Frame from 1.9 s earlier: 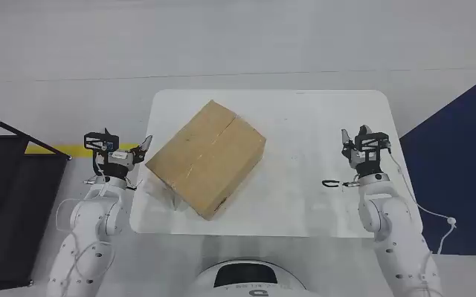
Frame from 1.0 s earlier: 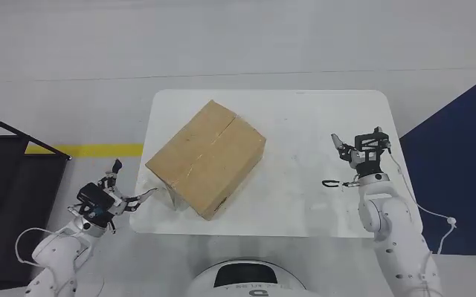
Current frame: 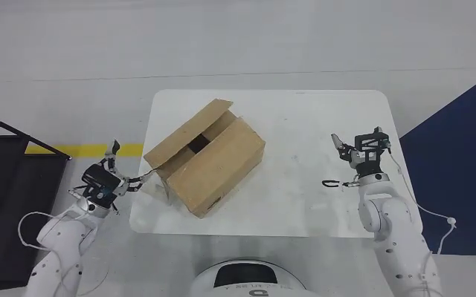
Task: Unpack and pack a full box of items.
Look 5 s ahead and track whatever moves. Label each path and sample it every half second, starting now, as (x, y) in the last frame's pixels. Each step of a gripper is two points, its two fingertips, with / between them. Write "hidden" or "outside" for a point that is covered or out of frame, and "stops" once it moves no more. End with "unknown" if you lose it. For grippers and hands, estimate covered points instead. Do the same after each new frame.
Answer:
robot's left gripper: (113, 139)/(158, 169) (92, 110)/(139, 134) (96, 117)/(135, 146) (57, 80)/(109, 108) (57, 80)/(109, 108) (79, 88)/(123, 120) (156, 118)/(171, 162) (174, 124)/(182, 172) (164, 96)/(179, 145) (193, 115)/(199, 160) (219, 125)/(219, 173)

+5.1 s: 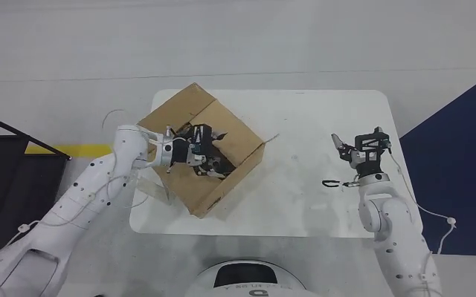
robot's left gripper: (226, 130)/(224, 178) (231, 128)/(234, 173) (159, 73)/(185, 120) (108, 89)/(141, 126) (109, 93)/(141, 130) stops
robot's right gripper: (328, 137)/(375, 128) (337, 144)/(379, 129) (276, 149)/(309, 114) (270, 145)/(303, 108) (233, 167)/(254, 125) (221, 167)/(237, 128) (221, 155)/(234, 119) (242, 122)/(268, 89) (253, 116)/(281, 84) (240, 118)/(276, 85) (217, 160)/(237, 118)

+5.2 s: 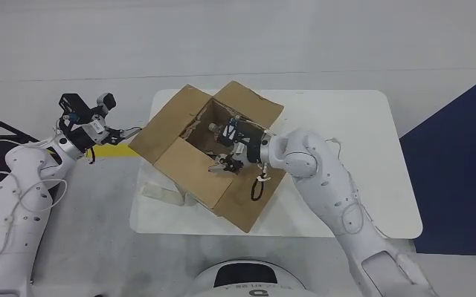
robot's right gripper: (209, 174)/(224, 135) (202, 181)/(212, 155) (194, 183)/(195, 166) (186, 232)/(183, 208) (184, 250)/(183, 203) (176, 231)/(183, 176) (178, 206)/(189, 156) (181, 186)/(196, 142) (203, 178)/(219, 143) (210, 174)/(223, 149) (213, 173)/(223, 153)

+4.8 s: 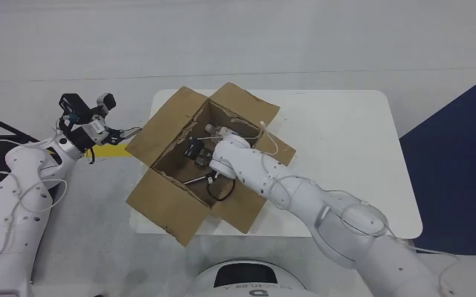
round metal flange: hidden hidden hidden hidden (286, 129) (332, 154) (338, 166) (340, 171) hidden hidden (342, 175)
robot's right gripper: (214, 172)/(224, 152) (214, 171)/(222, 156) (206, 165)/(214, 151) (199, 147)/(212, 133) (271, 130)/(292, 124) (321, 151)/(336, 153) (329, 162)/(344, 167) (328, 164)/(346, 168) (327, 151)/(346, 154) (288, 153)/(325, 143) (208, 177)/(234, 133)

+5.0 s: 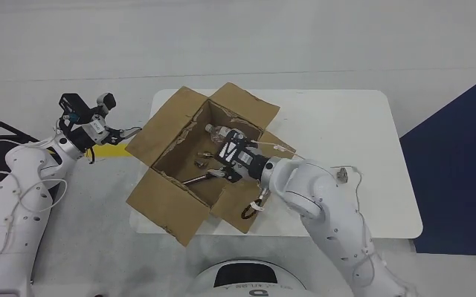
robot's right gripper: (208, 177)/(234, 133) (196, 183)/(216, 140) (196, 166)/(203, 147) (199, 162)/(205, 145) (201, 164)/(206, 150) (201, 150)/(201, 149) (196, 151)/(199, 147) (198, 155)/(217, 125) (214, 158)/(236, 127) (223, 165)/(241, 138) (224, 163)/(237, 142)

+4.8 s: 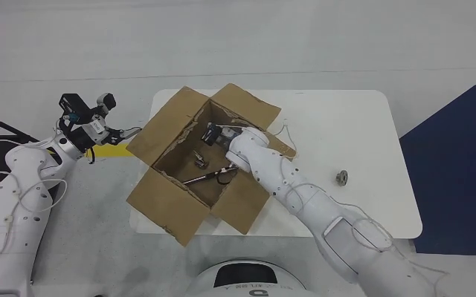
cardboard box: (210, 161) (204, 162) (199, 162) (196, 162) (195, 162) stops
clear plastic bottle: (230, 139) (223, 140) (216, 141) (214, 140) (212, 139) (209, 135) (205, 129) (225, 130) (260, 135) (295, 140) (309, 149)
robot's right gripper: (227, 160)/(242, 138) (221, 158)/(234, 138) (204, 164)/(220, 130) (211, 151)/(219, 135) (209, 146)/(213, 137) (198, 145)/(202, 136) (199, 149)/(204, 139) (207, 141)/(215, 130) (293, 109)/(299, 107) (310, 130)/(315, 130) (304, 146)/(308, 147)

